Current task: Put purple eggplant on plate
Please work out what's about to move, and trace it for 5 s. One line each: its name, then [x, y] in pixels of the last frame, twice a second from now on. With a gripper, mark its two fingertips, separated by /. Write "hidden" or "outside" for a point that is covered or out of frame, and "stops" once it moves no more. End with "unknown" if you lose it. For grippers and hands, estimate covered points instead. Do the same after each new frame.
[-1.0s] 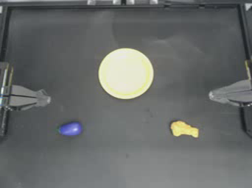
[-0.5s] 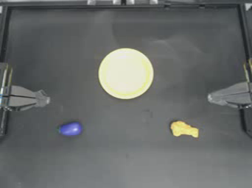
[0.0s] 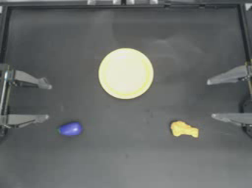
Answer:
purple eggplant: [70, 129] [70, 129] [70, 129] [70, 129] [70, 129] [71, 128] [75, 124] [78, 120] [80, 117] hidden hidden
robot's left gripper: [48, 84]/[42, 118] [53, 82]/[52, 113] [63, 97]/[61, 125] [68, 112]/[66, 139] [75, 118]/[74, 144] [77, 121]/[76, 146] [79, 124]/[78, 146] [82, 124]/[81, 144] [99, 98]/[98, 119] [116, 69]/[115, 90] [128, 62]/[127, 81]
robot's right gripper: [207, 116]/[203, 84] [206, 116]/[202, 83] [205, 113]/[202, 81] [204, 112]/[201, 81] stops

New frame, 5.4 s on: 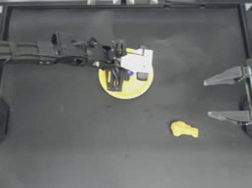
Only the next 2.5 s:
robot's left gripper: [132, 63]/[131, 82] [132, 66]/[130, 84] [133, 62]/[131, 85] [133, 60]/[132, 84] [131, 49]/[131, 76] [117, 58]/[117, 89]

